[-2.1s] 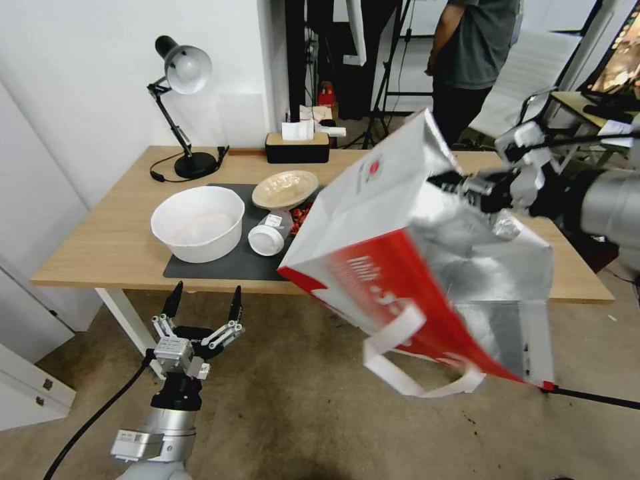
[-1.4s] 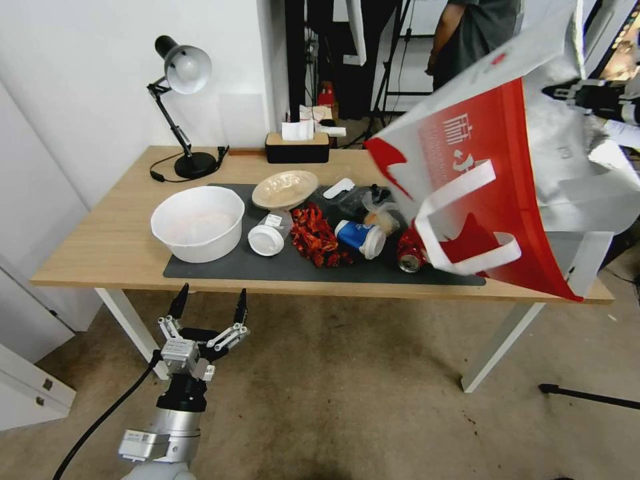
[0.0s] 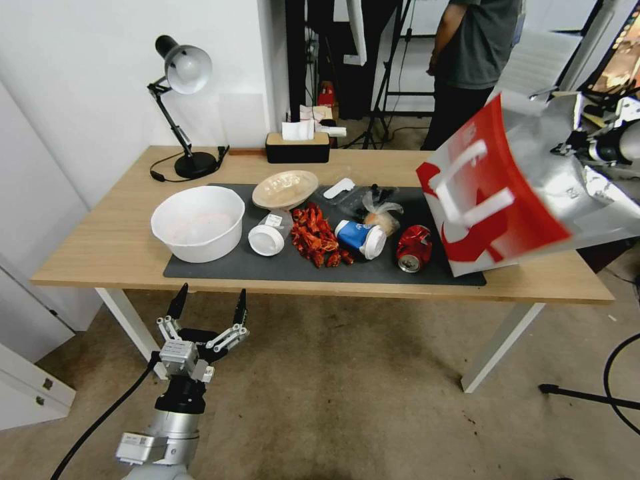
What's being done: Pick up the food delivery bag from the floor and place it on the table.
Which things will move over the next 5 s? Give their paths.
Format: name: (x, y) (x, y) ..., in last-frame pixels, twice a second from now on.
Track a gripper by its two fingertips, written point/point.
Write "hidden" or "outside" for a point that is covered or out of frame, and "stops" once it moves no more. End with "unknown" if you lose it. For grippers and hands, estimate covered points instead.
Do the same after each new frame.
robot's right gripper: (555, 151)/(555, 151) (551, 155)/(550, 154) (545, 156)/(545, 156) (532, 149)/(532, 149) (515, 146)/(515, 146) (515, 153)/(514, 153) (516, 154)/(502, 150) (524, 151)/(488, 140) (527, 145)/(483, 133) (535, 137)/(488, 129) (540, 134)/(491, 127)

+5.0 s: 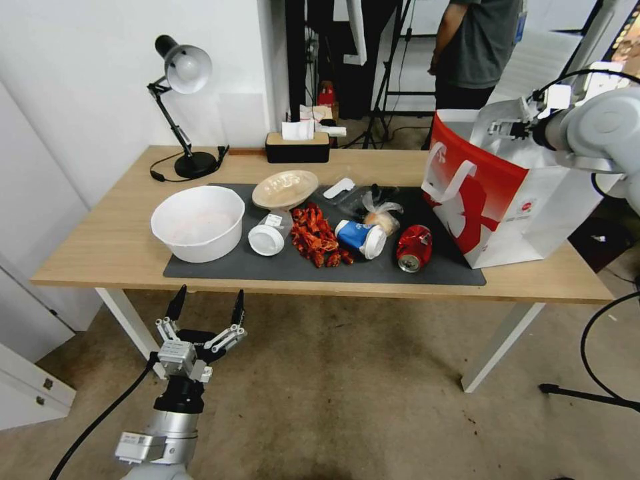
robot's left gripper: (188, 285)/(242, 291) (187, 286)/(242, 291) (188, 287)/(243, 293) (186, 287)/(241, 292) (182, 287)/(238, 291) (179, 287)/(236, 291) (180, 291)/(237, 295) (184, 292)/(240, 297) (187, 296)/(242, 302) stops
robot's right gripper: (540, 134)/(491, 127) (540, 122)/(488, 119) (557, 105)/(500, 106) (549, 102)/(488, 104) (526, 117)/(462, 119) (514, 190)/(452, 187) (497, 267)/(438, 259) (466, 317)/(412, 306) (454, 321)/(401, 314) (457, 315)/(403, 310) (457, 310)/(402, 307)

